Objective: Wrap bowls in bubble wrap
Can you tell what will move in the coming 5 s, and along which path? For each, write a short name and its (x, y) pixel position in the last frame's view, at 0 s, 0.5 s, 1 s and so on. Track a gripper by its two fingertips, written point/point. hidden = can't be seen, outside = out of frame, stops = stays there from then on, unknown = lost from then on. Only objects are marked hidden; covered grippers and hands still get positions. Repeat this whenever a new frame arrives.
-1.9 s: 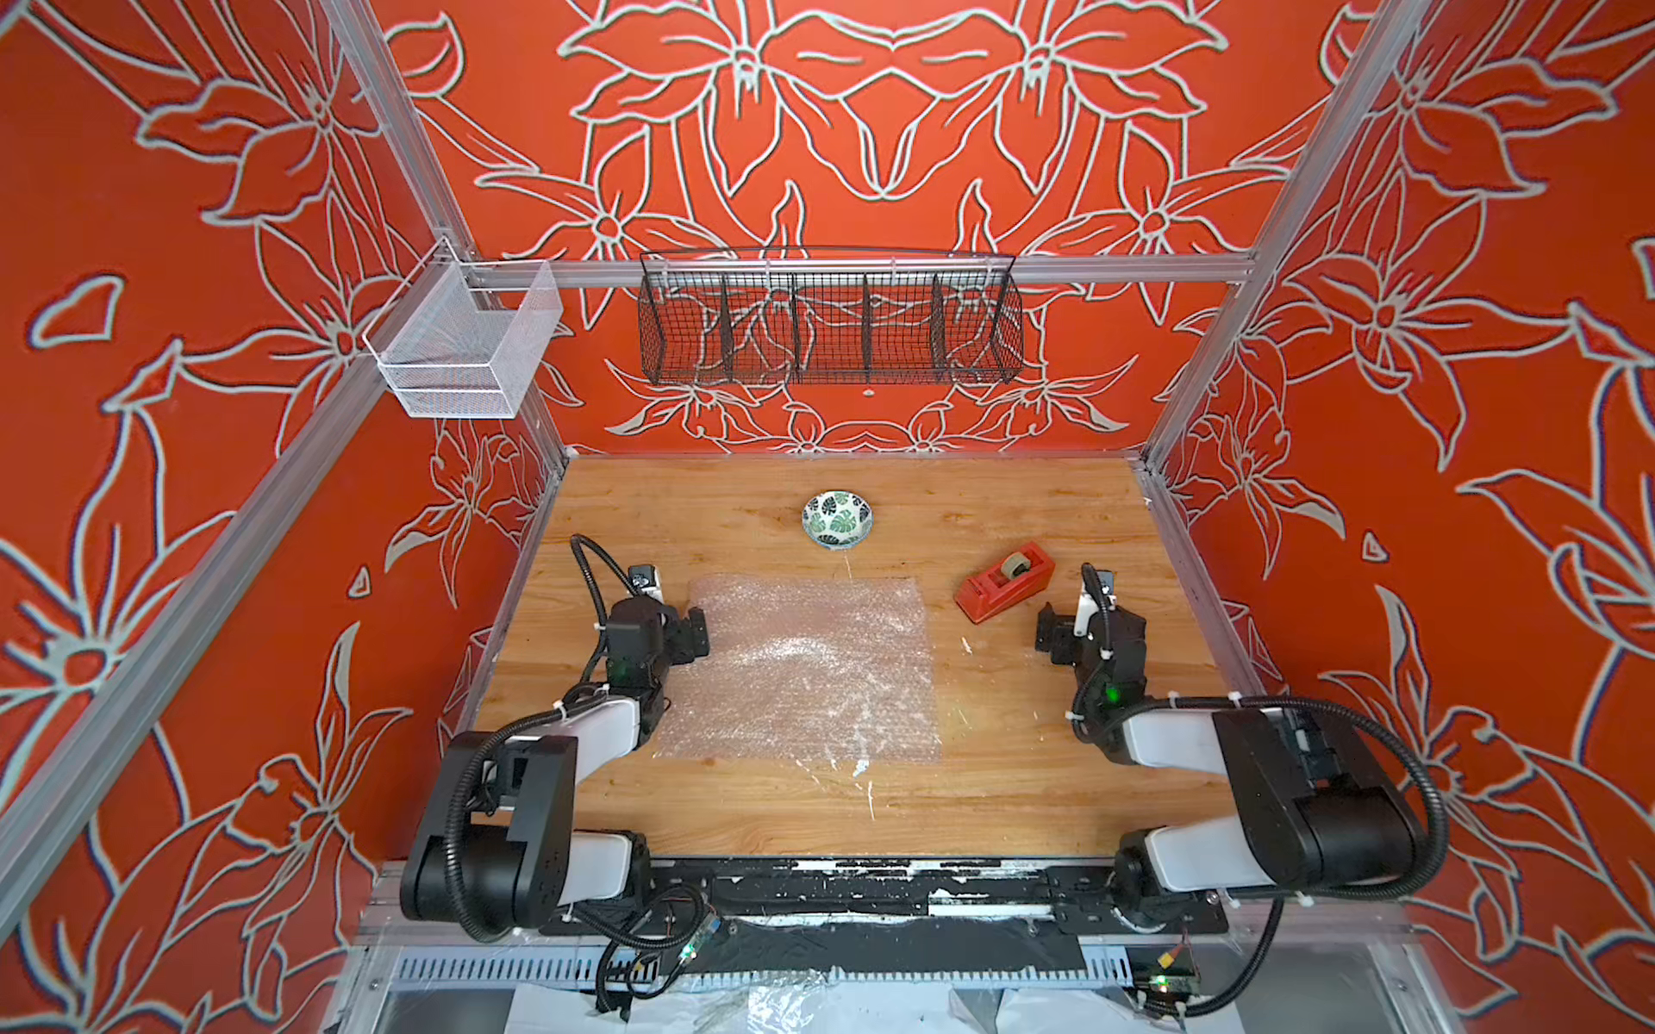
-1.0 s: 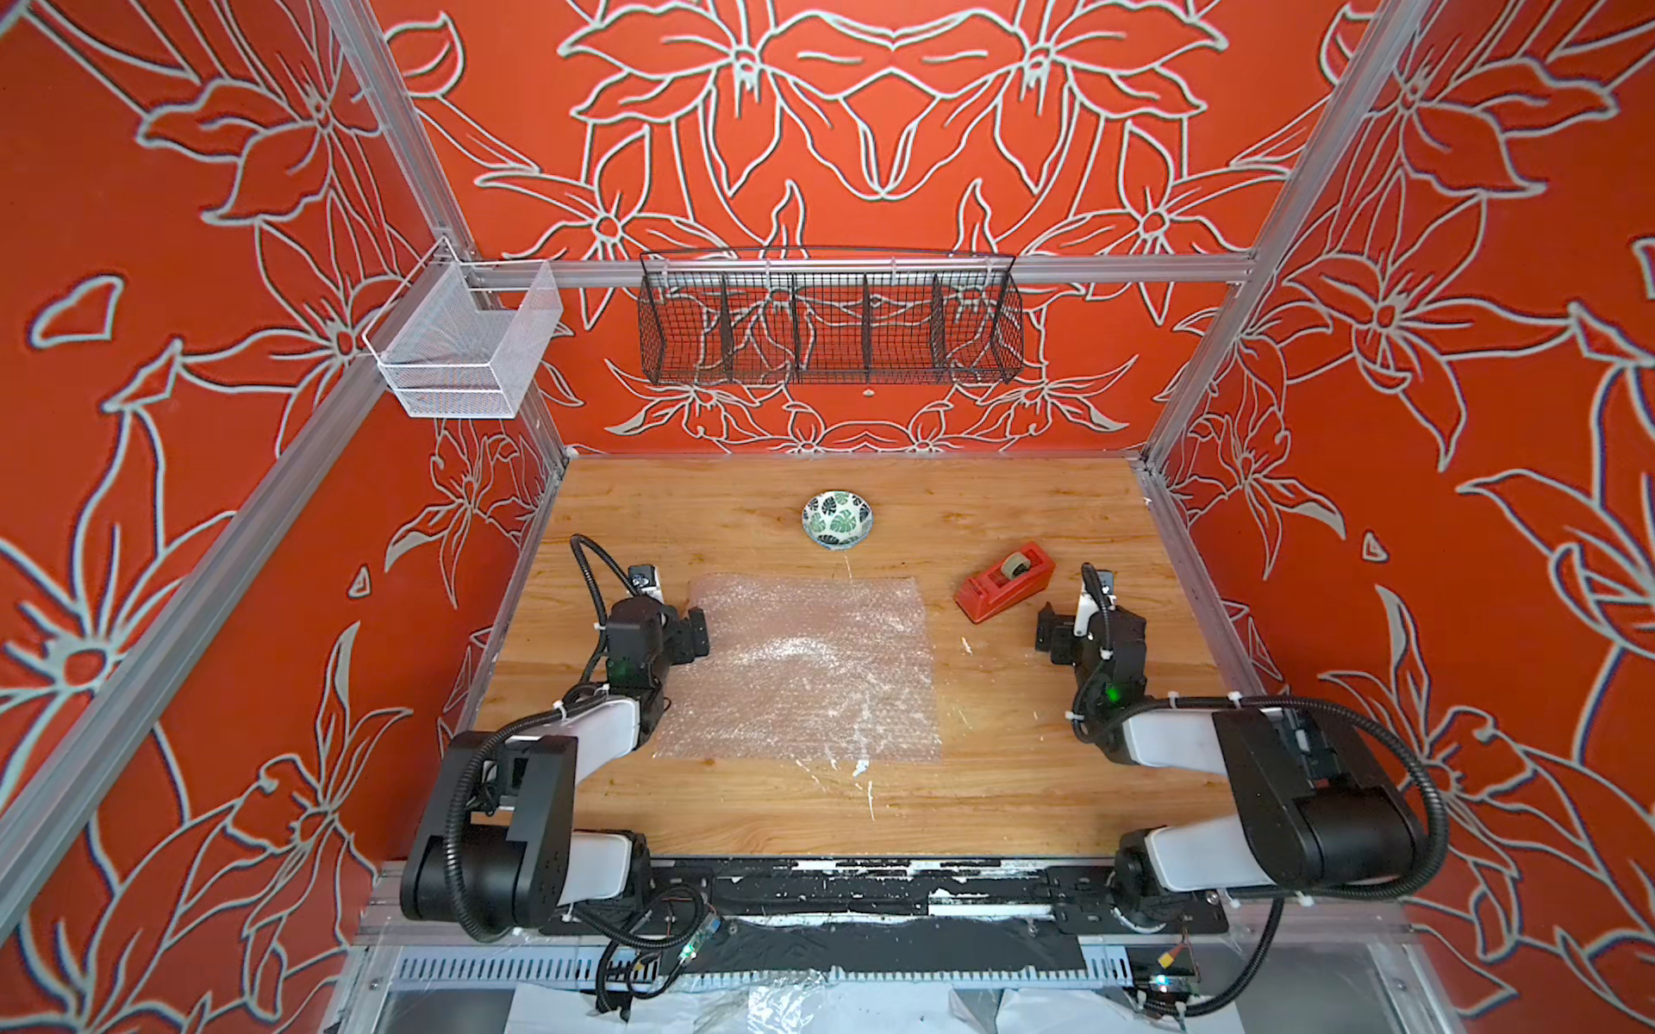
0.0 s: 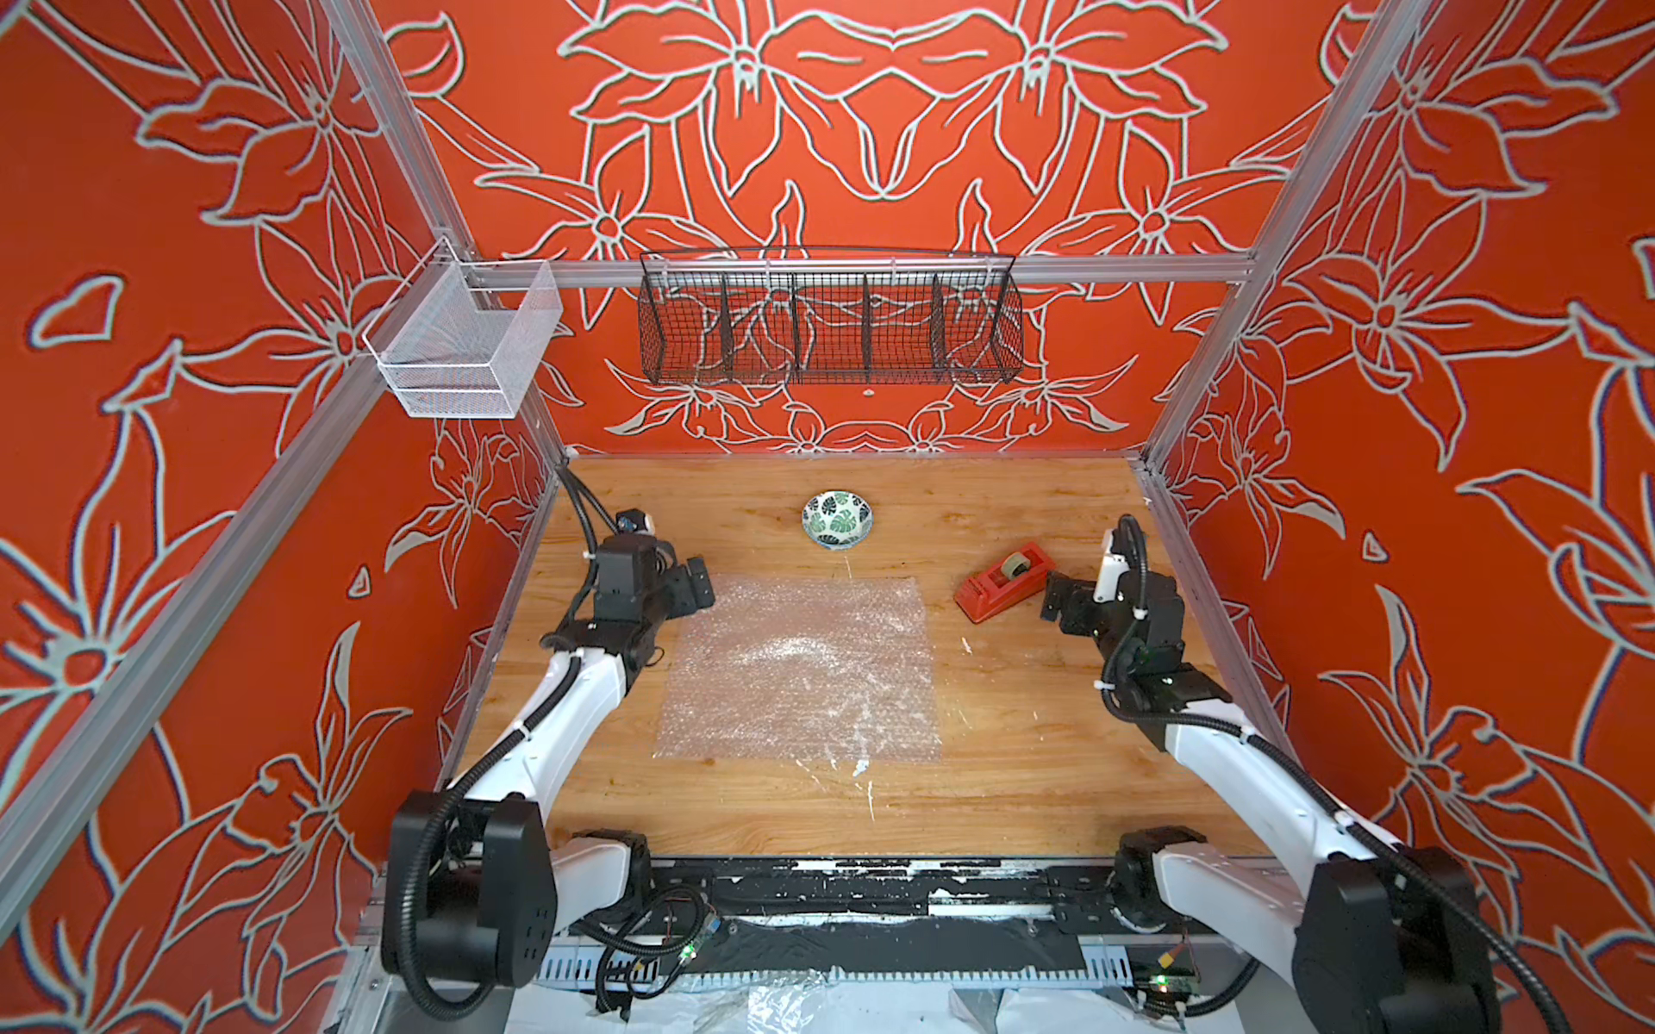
green leaf-patterned bowl: (835, 517) (835, 517) (835, 517) (841, 517) (849, 522) (842, 545) (819, 607) (814, 638) stops
left gripper: (711, 602)/(701, 569) (815, 533)/(812, 504) (828, 528)/(827, 504) (832, 527)/(833, 509) (833, 530)/(837, 516) (817, 551)/(825, 536) (789, 613)/(797, 599) (782, 644)/(790, 631) (781, 649)/(791, 636) stops
right gripper: (1045, 615)/(1052, 584) (1021, 641)/(1024, 610) (1024, 658)/(1022, 627) (1034, 672)/(1033, 641) (1037, 681)/(1037, 651) (1023, 672)/(1023, 645) (979, 682)/(978, 655) (948, 711)/(945, 682) (938, 730)/(935, 704) (931, 737)/(928, 712) (914, 743)/(908, 721)

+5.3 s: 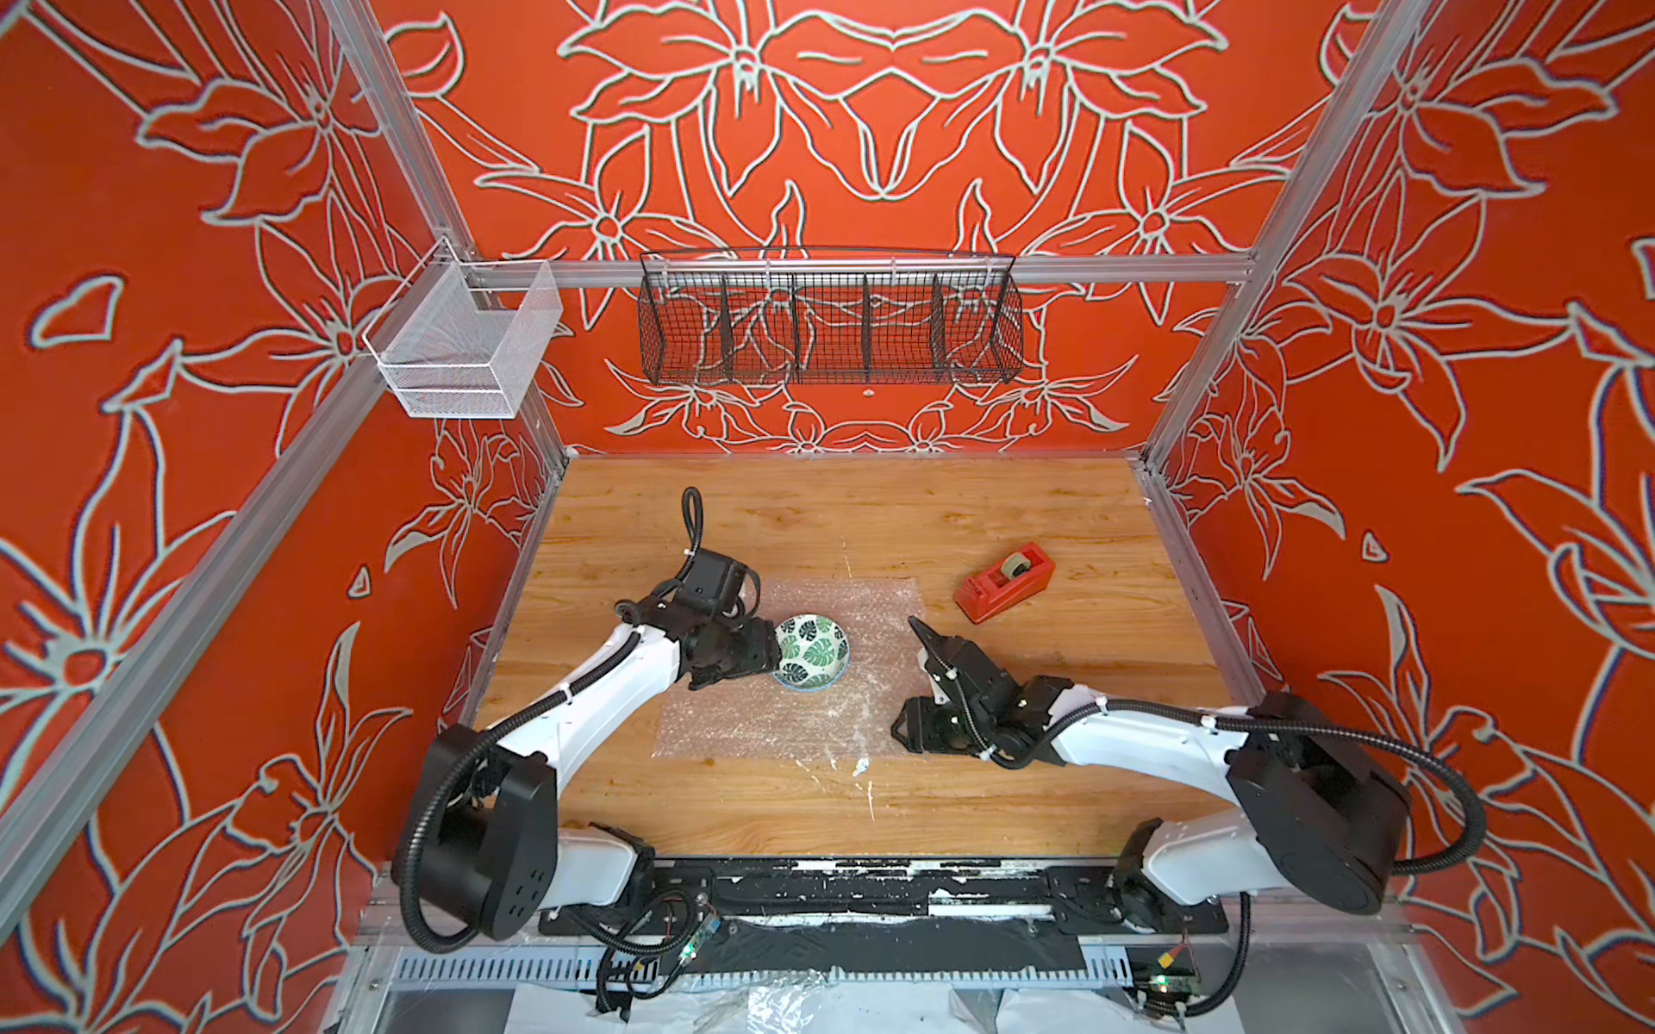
clear bubble wrap sheet: (797, 667) (791, 667) (782, 658) (773, 648) (773, 644) (770, 643) (765, 640) (760, 640) (754, 645) stops
left gripper: (776, 667)/(773, 636) (771, 685)/(768, 651) (775, 690)/(769, 658) (777, 694)/(772, 664) (785, 688)/(779, 659) (788, 680)/(783, 648) (783, 678)/(778, 645) (766, 663)/(765, 630) (728, 626)/(737, 597) (693, 592)/(711, 566) (693, 597)/(716, 571)
right gripper: (902, 747)/(895, 726) (897, 724)/(890, 711) (840, 688)/(835, 678) (797, 666)/(791, 656) (796, 661)/(791, 651) (793, 657)/(788, 647) (787, 648)/(782, 638) (782, 644)/(777, 634) stops

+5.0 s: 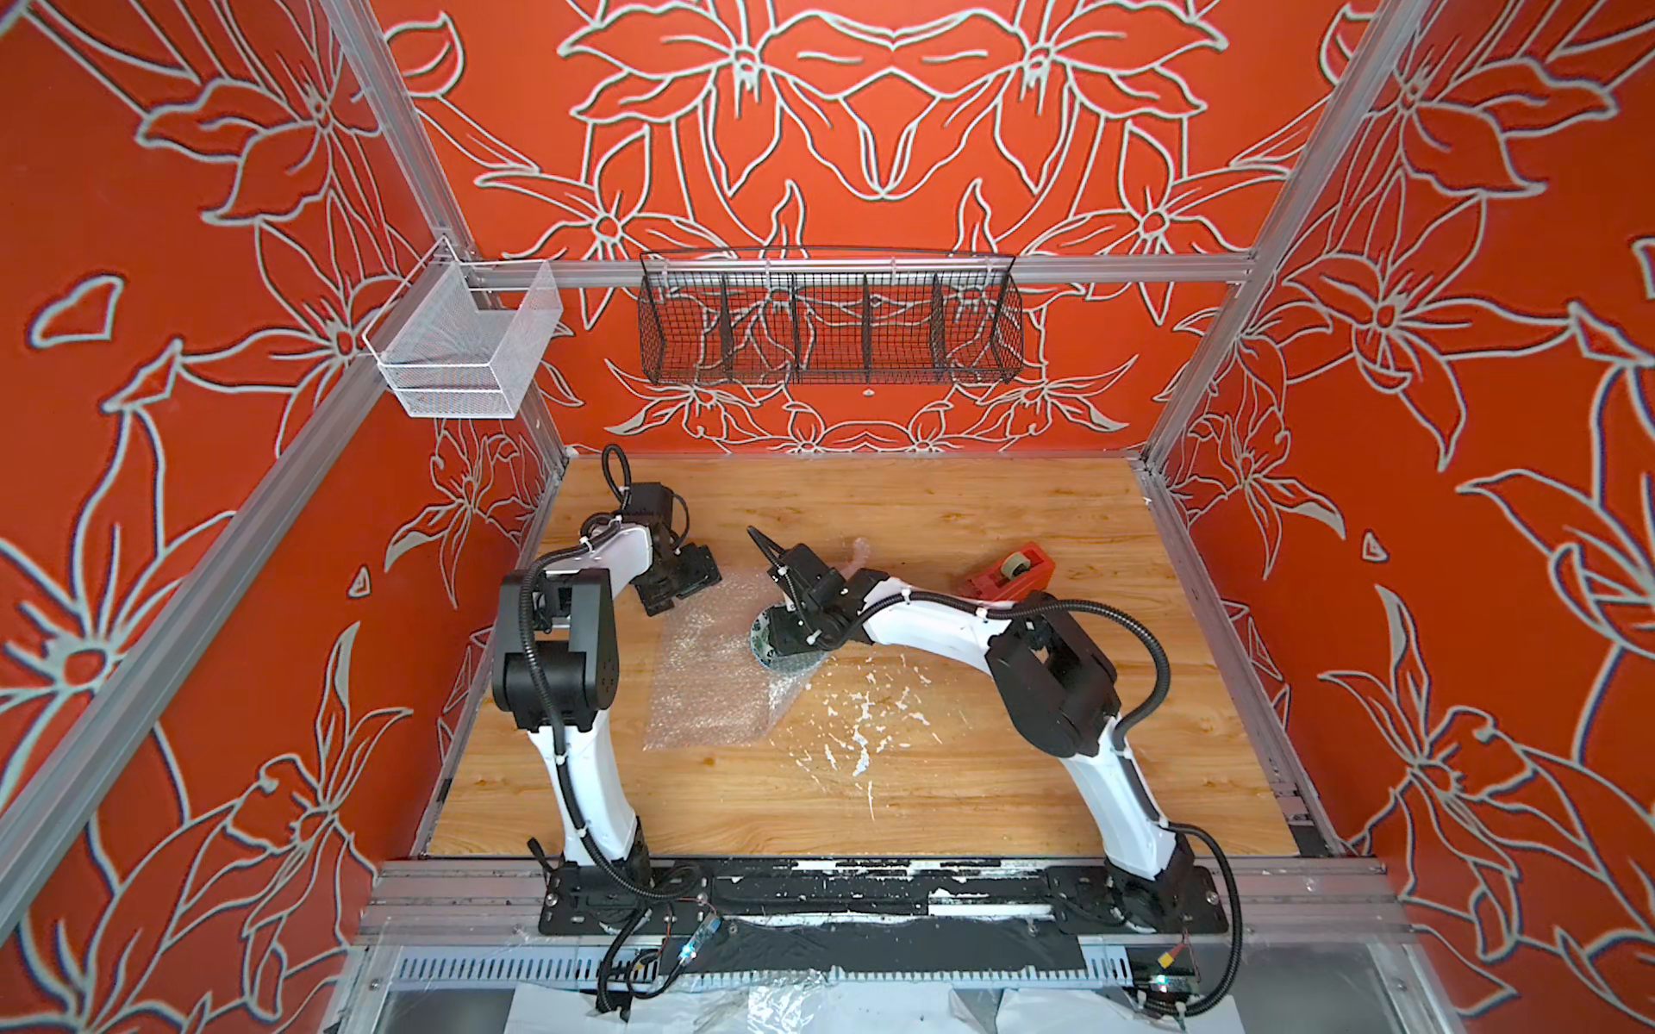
green leaf-patterned bowl: (791, 638) (791, 638) (791, 638) (792, 639) (798, 641) (809, 647) (808, 650) (812, 652) stops
clear bubble wrap sheet: (747, 649) (748, 649) (750, 649) (750, 650) (752, 655) (768, 665) (770, 668) (777, 670) (791, 672) (801, 674) (809, 675)
left gripper: (693, 597)/(716, 571) (692, 594)/(715, 569) (689, 583)/(709, 564) (696, 592)/(713, 580) (709, 605)/(720, 596) (740, 632)/(747, 624) (758, 632)/(763, 625) (778, 642)/(783, 634) (797, 653)/(802, 644) (815, 670)/(820, 660) (827, 679)/(832, 668)
right gripper: (773, 646)/(768, 636) (774, 646)/(769, 636) (776, 646)/(771, 636) (776, 647)/(771, 636) (776, 648)/(771, 636) (786, 648)/(783, 633) (794, 642)/(790, 626) (815, 636)/(809, 620) (845, 660)/(837, 642) stops

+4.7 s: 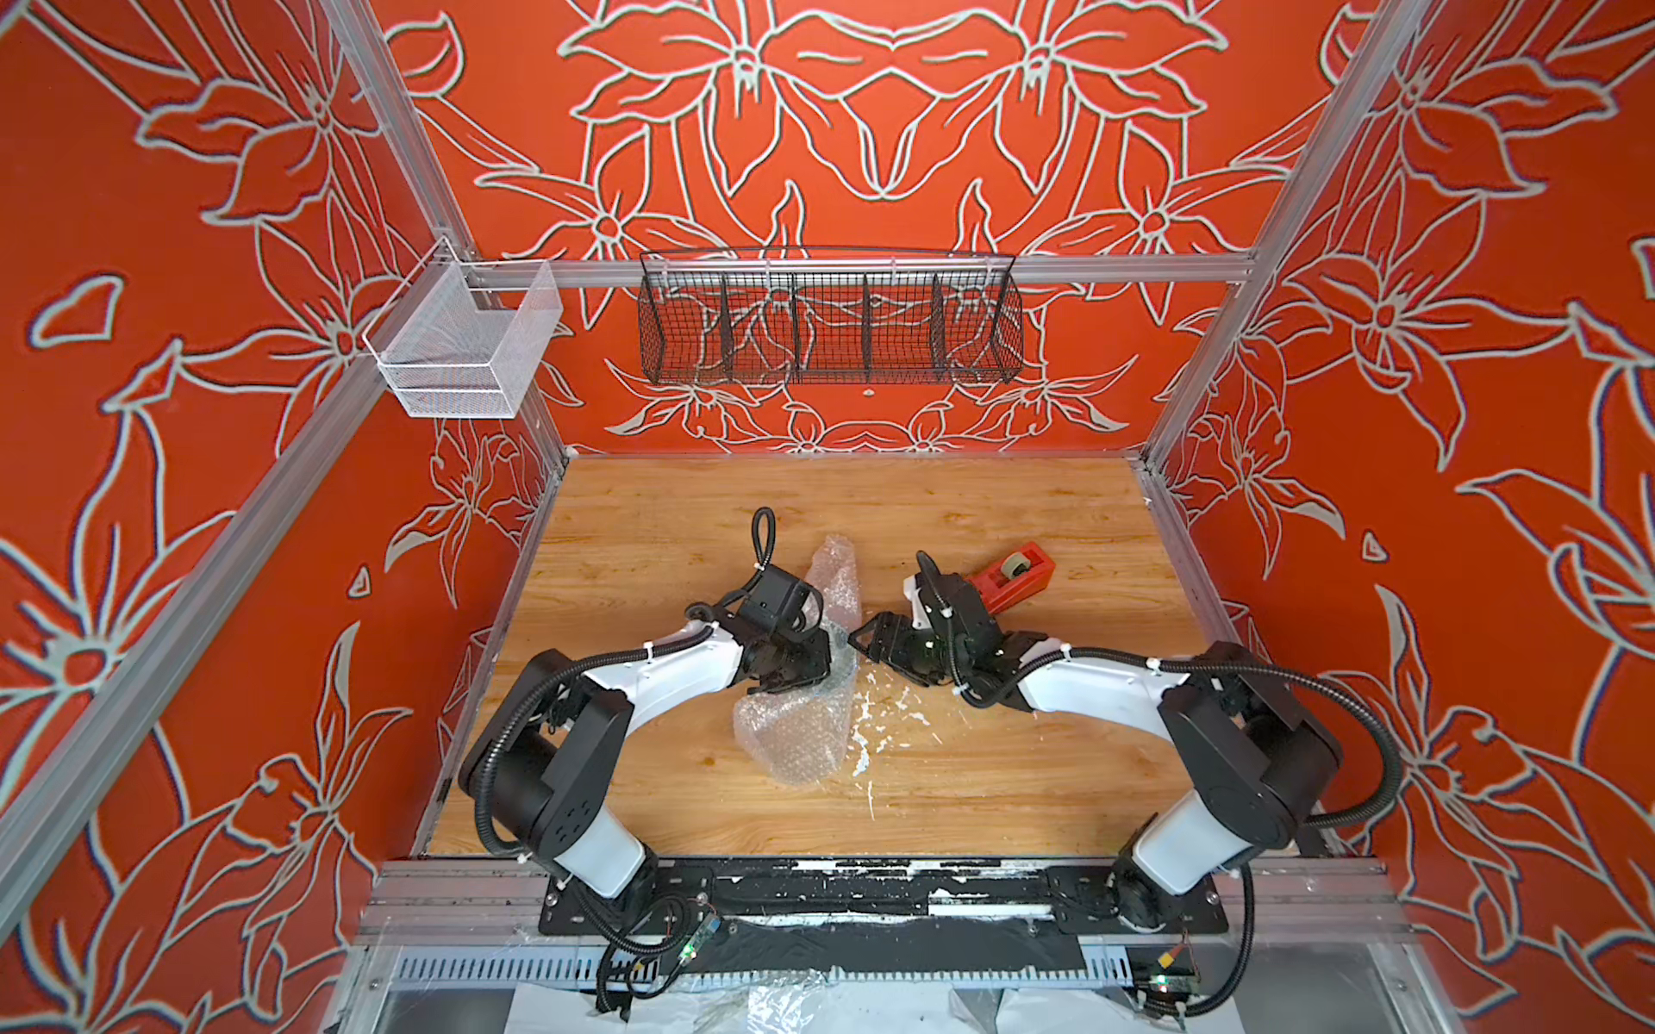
left gripper: (822, 677)/(827, 667) (830, 680)/(835, 670) (830, 680)/(835, 670) (833, 682)/(835, 662) (811, 685)/(814, 651) (757, 735)/(762, 696) (732, 762)/(737, 721) (734, 776)/(742, 739) (724, 781)/(729, 757) (724, 768)/(727, 749) (734, 761)/(737, 745)
right gripper: (861, 657)/(851, 636) (846, 654)/(840, 631) (835, 657)/(830, 633) (840, 662)/(835, 641) (836, 662)/(831, 643) (833, 651)/(830, 635) stops

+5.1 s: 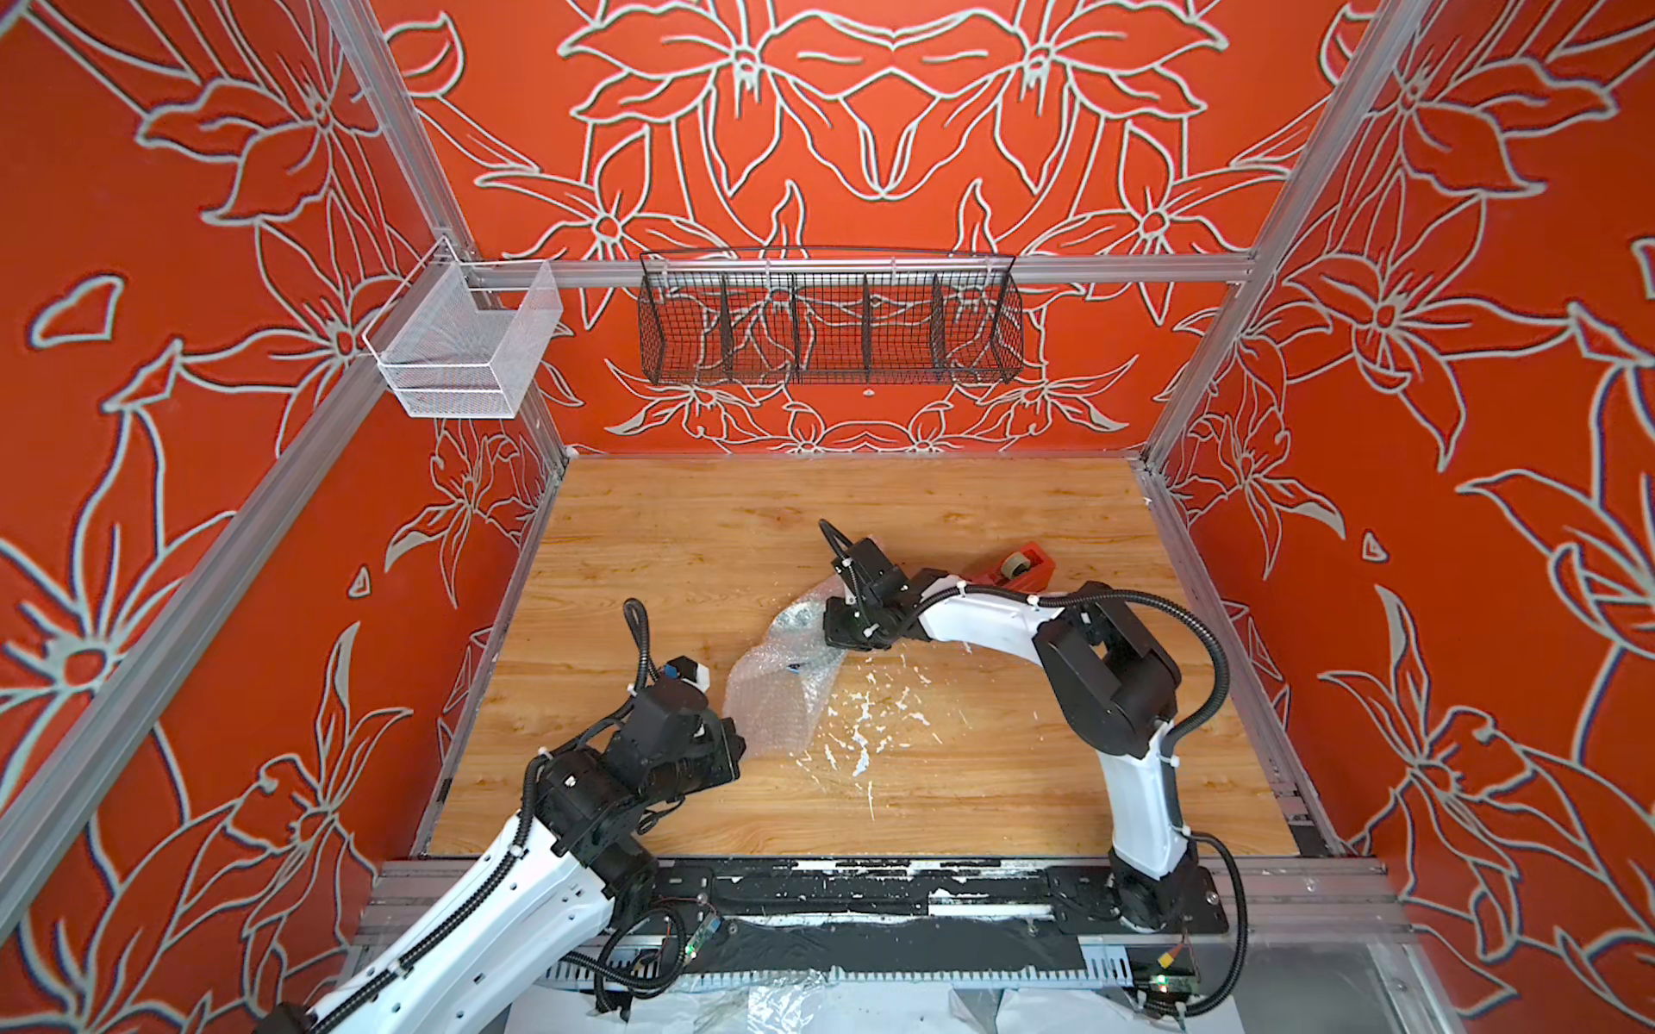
clear bubble wrap sheet: (794, 659) (799, 651) (810, 641) (821, 631) (831, 623) (837, 622) (845, 620) (849, 618) (851, 618) (849, 613) (848, 604)
left gripper: (737, 760)/(740, 744) (763, 708)/(768, 690) (787, 676)/(794, 662) (811, 644)/(820, 633) (830, 618)/(840, 611) (833, 622)/(844, 615) stops
right gripper: (827, 641)/(825, 626) (827, 641)/(825, 626) (835, 643)/(833, 626) (842, 645)/(842, 626) (848, 648)/(848, 627) (848, 651)/(843, 632) (846, 657)/(838, 638) (840, 670)/(832, 649) (838, 673)/(830, 654) (846, 667)/(837, 649) (853, 660)/(842, 644)

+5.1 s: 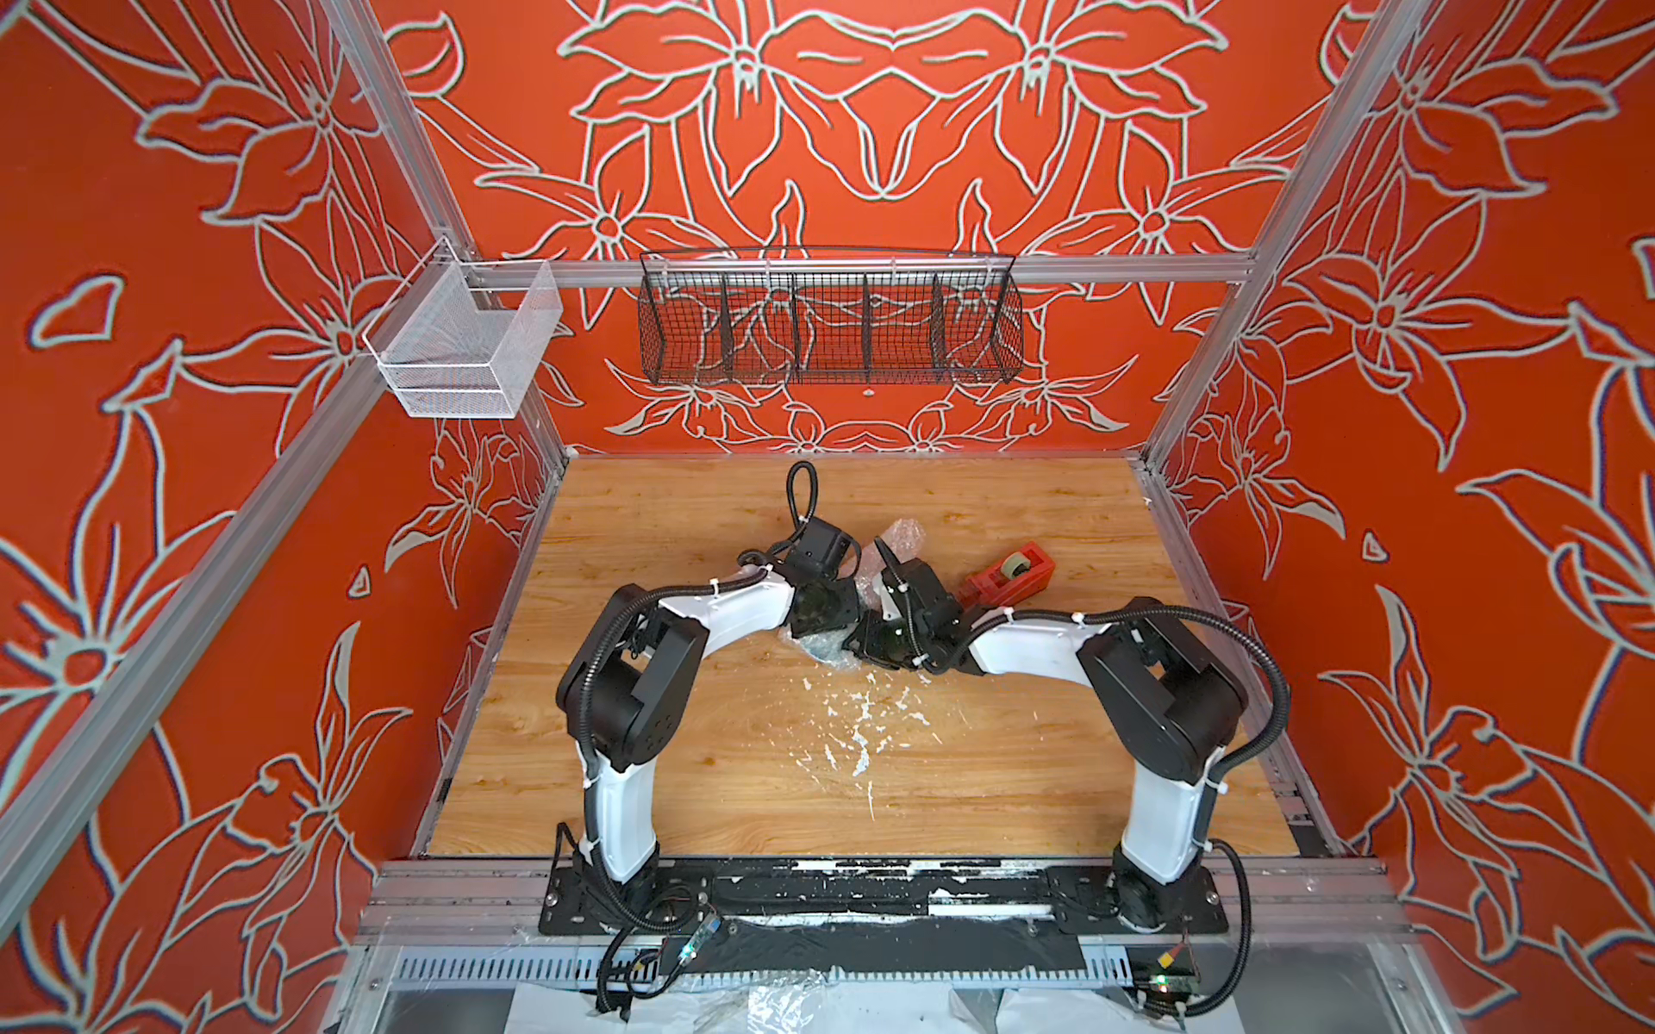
clear bubble wrap sheet: (848, 602) (833, 595) (822, 589) (822, 588) (822, 587) (820, 586) (818, 585) (812, 607) (822, 628) stops
left gripper: (840, 628)/(856, 618) (833, 620)/(853, 610) (838, 564)/(840, 535) (806, 612)/(810, 584) (781, 651)/(787, 623) (782, 647)/(788, 625) (783, 643)/(790, 627) (778, 659)/(786, 646) (786, 677)/(794, 664) stops
right gripper: (853, 659)/(843, 644) (851, 654)/(843, 638) (848, 649)/(843, 633) (845, 647)/(840, 632) (843, 645)/(838, 630) (844, 640)/(838, 624) (845, 635)/(838, 618) (856, 595)/(846, 576) (851, 569)/(838, 553) (840, 552)/(828, 538) (833, 551)/(822, 540)

